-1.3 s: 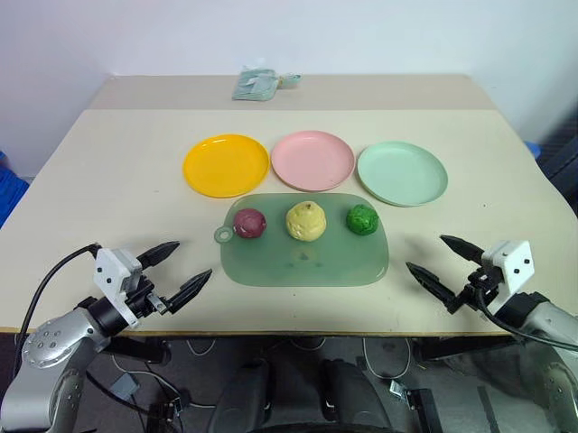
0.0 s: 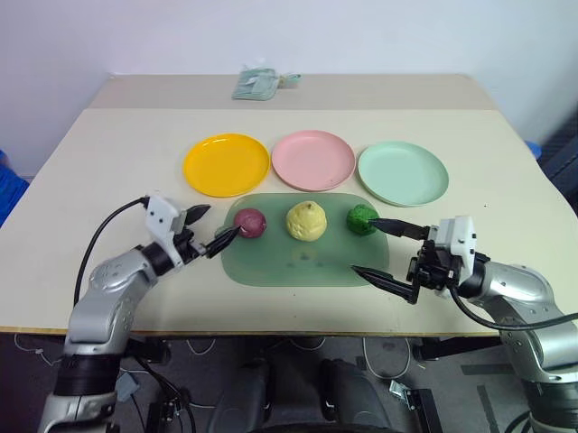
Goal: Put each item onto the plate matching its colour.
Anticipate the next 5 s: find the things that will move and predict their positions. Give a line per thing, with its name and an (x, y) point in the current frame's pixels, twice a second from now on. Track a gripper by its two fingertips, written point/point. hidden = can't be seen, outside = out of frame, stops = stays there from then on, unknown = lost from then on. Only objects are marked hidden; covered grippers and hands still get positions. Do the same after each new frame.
purple round fruit: (249, 223) (266, 202) (288, 176) (309, 151) (311, 145) (301, 139) (308, 138) (310, 139) (309, 139) (304, 139) (301, 139)
yellow pear: (306, 221) (306, 221) (306, 221) (306, 221) (306, 221) (306, 221) (271, 202) (229, 175) (214, 164) stops
left gripper: (211, 206)/(241, 226) (245, 181)/(271, 196) (274, 159)/(297, 169) (303, 138)/(322, 142) (297, 163)/(322, 179) (304, 196)/(324, 226) (264, 186)/(285, 208) (216, 164)/(239, 173) (205, 163)/(230, 174) (222, 188)/(246, 215) (232, 215)/(249, 257)
right gripper: (368, 221)/(350, 266) (368, 201)/(349, 245) (376, 182)/(351, 224) (384, 163)/(354, 203) (390, 174)/(359, 212) (396, 188)/(363, 226) (397, 188)/(365, 225) (396, 186)/(364, 224) (387, 190)/(356, 225) (367, 196)/(339, 227) (365, 207)/(340, 228)

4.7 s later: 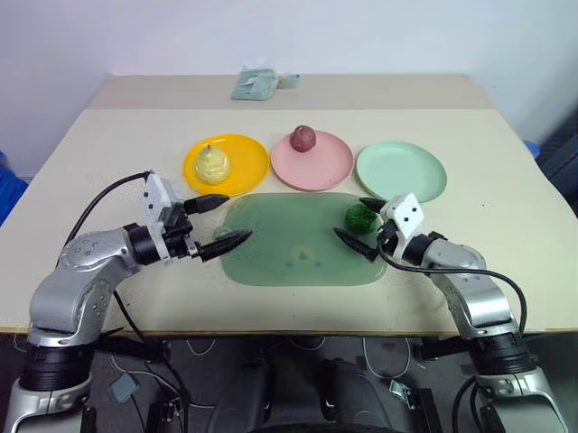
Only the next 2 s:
green round vegetable: (361, 219) (361, 223) (393, 152) (423, 169) (425, 170)
left gripper: (229, 198)/(253, 232) (233, 226)/(246, 273) (232, 214)/(251, 256) (211, 182)/(247, 211) (200, 218)/(235, 243)
right gripper: (359, 198)/(332, 228) (369, 212)/(345, 227) (403, 148)/(377, 158) (411, 149)/(375, 162) (407, 189)/(374, 215)

